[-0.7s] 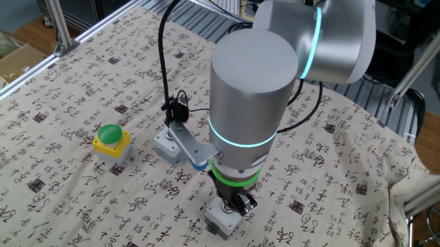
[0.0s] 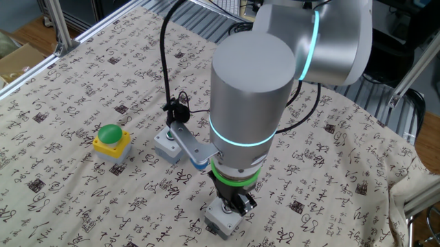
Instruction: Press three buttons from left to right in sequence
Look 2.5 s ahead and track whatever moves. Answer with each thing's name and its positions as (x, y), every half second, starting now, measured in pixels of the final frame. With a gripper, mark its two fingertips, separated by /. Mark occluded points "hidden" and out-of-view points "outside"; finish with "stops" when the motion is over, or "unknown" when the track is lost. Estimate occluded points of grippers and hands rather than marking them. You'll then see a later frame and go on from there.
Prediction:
gripper: (231, 207)/(231, 207) (231, 206)/(231, 206) (230, 199)/(230, 199) (229, 190)/(229, 190) (226, 181)/(226, 181) (224, 180)/(224, 180)

